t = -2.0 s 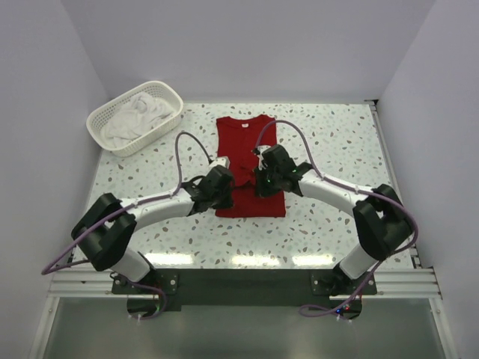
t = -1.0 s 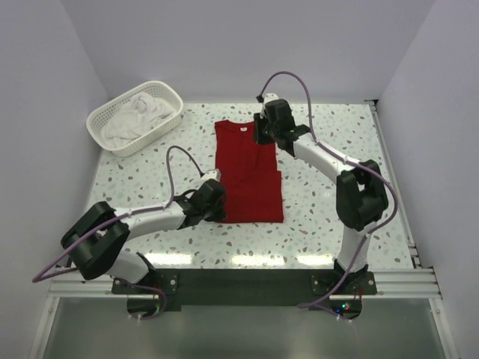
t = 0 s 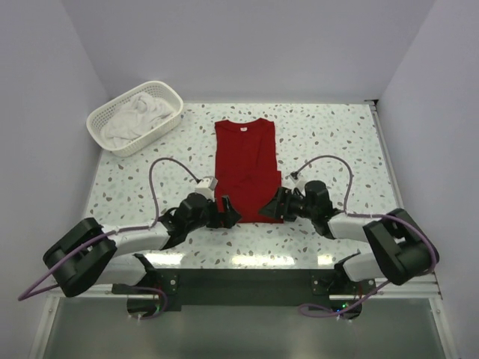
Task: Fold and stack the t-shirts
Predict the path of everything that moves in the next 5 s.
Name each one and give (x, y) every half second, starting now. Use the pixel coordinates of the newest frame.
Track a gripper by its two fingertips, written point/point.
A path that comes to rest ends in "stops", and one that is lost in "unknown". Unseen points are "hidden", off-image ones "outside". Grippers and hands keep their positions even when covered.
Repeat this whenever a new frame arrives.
robot's left gripper: (222, 214)/(240, 214) (216, 217)/(228, 213) (225, 215)/(234, 212) (223, 216)/(230, 212) (224, 214)/(232, 210) (227, 183)/(234, 179) (227, 174)/(234, 170) (222, 175)/(228, 169) (218, 170)/(233, 166) (210, 207)/(223, 207) (213, 218)/(223, 219)
robot's right gripper: (259, 212)/(270, 214) (265, 207)/(274, 212) (240, 210)/(246, 215) (242, 211)/(246, 217) (256, 207)/(260, 215) (255, 175)/(257, 181) (260, 160)/(263, 168) (265, 159)/(270, 167) (272, 169)/(290, 171) (276, 206)/(295, 203) (272, 214)/(290, 210)

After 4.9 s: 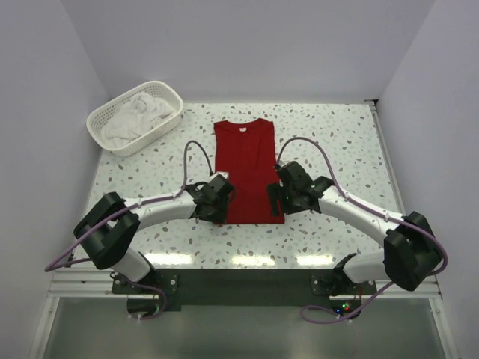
red t-shirt: (248, 173) (248, 173) (248, 173) (248, 173) (248, 173) (248, 173) (246, 187) (241, 214) (242, 201) (242, 217) (245, 219)
robot's left gripper: (212, 218)/(223, 218) (215, 219)/(223, 219) (216, 219)/(223, 220) (216, 219)/(223, 220) (216, 219)/(223, 220) (216, 220)/(223, 220) (221, 233)/(222, 233) (216, 267)/(217, 267) (215, 226)/(216, 226) (214, 264)/(215, 264) (212, 230)/(213, 230)
robot's right gripper: (272, 213)/(290, 209) (272, 223)/(288, 219) (274, 224)/(288, 221) (274, 222)/(287, 219) (273, 222)/(285, 219) (274, 222)/(281, 221) (277, 234)/(277, 234) (282, 257)/(282, 257) (280, 219)/(280, 219) (281, 268)/(281, 268) (278, 225)/(278, 225)

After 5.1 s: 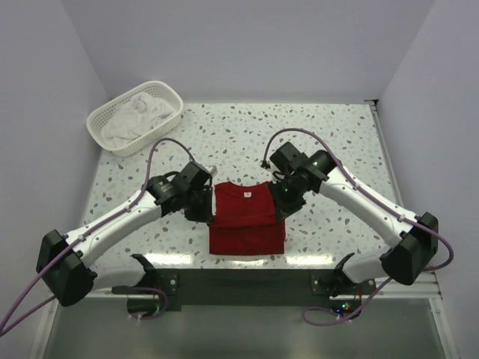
red t-shirt: (246, 220) (247, 217) (249, 212) (247, 205) (246, 203) (246, 203) (249, 199) stops
robot's left gripper: (212, 221)/(213, 221) (214, 208)/(215, 208) (222, 192)/(223, 192) (223, 181)/(224, 181) (207, 175)/(224, 174) (236, 182)/(240, 182) (238, 173)/(240, 173) (230, 159)/(241, 158) (224, 219)/(229, 218) (214, 208)/(221, 205) (202, 197)/(212, 192)
robot's right gripper: (278, 219)/(278, 219) (279, 219)/(279, 219) (280, 204)/(280, 204) (277, 197)/(277, 197) (275, 177)/(286, 177) (261, 191)/(267, 192) (266, 173)/(270, 177) (262, 169)/(267, 172) (263, 214)/(268, 218) (260, 199)/(264, 201) (227, 213)/(233, 217)

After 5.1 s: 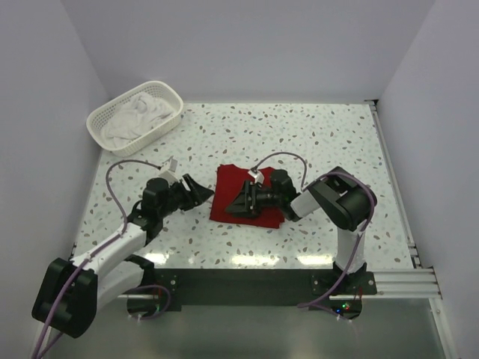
red t-shirt: (249, 195) (249, 195) (249, 195) (249, 195) (249, 194) (249, 194) (249, 194) (251, 189) (297, 156) (329, 135) (329, 135)
robot's left gripper: (203, 195)/(212, 191) (223, 169)/(227, 168) (226, 175)/(228, 174) (202, 161)/(216, 155) (162, 183)/(183, 176) (157, 192)/(178, 185) (156, 191)/(178, 185) (156, 191)/(178, 185) (156, 193)/(178, 187) (159, 196)/(180, 191) (160, 195)/(181, 189)
robot's right gripper: (226, 212)/(232, 216) (239, 183)/(244, 186) (263, 175)/(268, 181) (251, 175)/(261, 176) (217, 218)/(228, 209) (262, 201)/(277, 199) (275, 196)/(286, 197) (278, 192)/(278, 192) (323, 138)/(323, 138) (347, 123)/(361, 124) (290, 135)/(303, 131)

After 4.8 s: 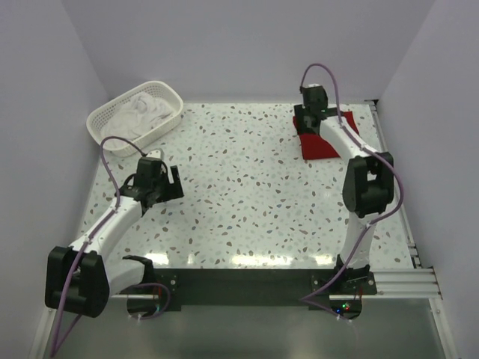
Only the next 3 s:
red t-shirt: (329, 135) (330, 135) (336, 132) (354, 121) (358, 118) stops
robot's left gripper: (160, 196)/(181, 191) (160, 194)/(182, 189) (161, 195)/(182, 190) (162, 200)/(184, 195) (163, 201)/(185, 196) (157, 179)/(181, 173) (120, 167)/(147, 159)
robot's right gripper: (305, 129)/(319, 127) (295, 143)/(306, 140) (309, 141)/(309, 141) (332, 125)/(332, 125) (320, 125)/(336, 117) (322, 102)/(351, 102) (372, 174)/(406, 179)

